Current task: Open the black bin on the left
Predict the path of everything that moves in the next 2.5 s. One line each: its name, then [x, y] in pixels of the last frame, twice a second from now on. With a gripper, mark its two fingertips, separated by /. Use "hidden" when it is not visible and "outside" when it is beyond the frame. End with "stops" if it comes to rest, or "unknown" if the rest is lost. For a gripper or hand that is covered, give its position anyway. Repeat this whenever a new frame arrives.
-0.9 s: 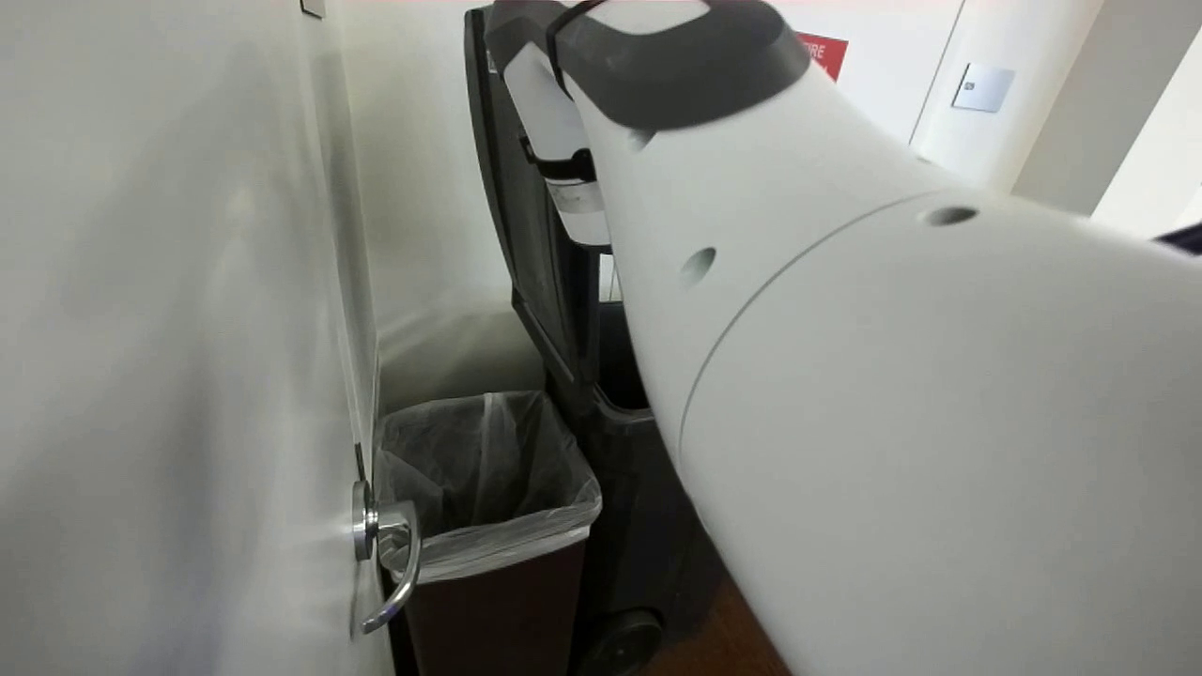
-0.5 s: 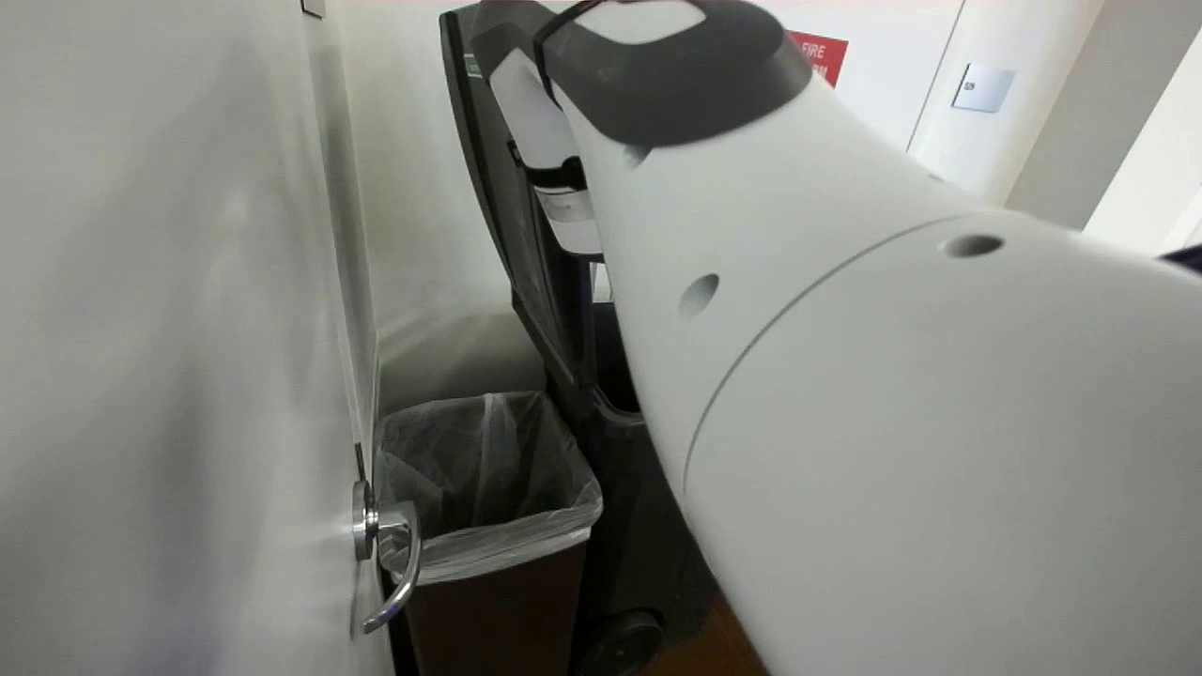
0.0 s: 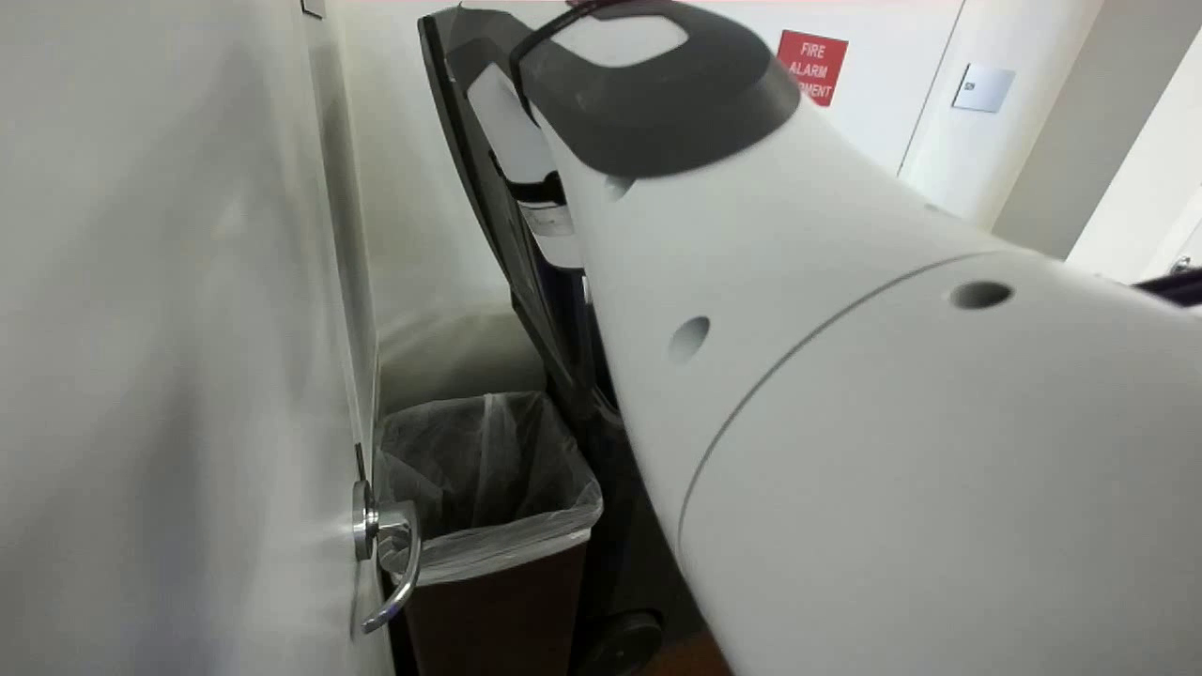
black bin lid: [509, 197] [497, 195] [471, 193] [457, 200] [448, 204] [444, 205]
gripper: [513, 135]/[505, 139] [489, 145]/[481, 150] [457, 212]/[451, 218] [470, 248]/[465, 255] [504, 234]/[499, 241] [579, 222]/[575, 227]

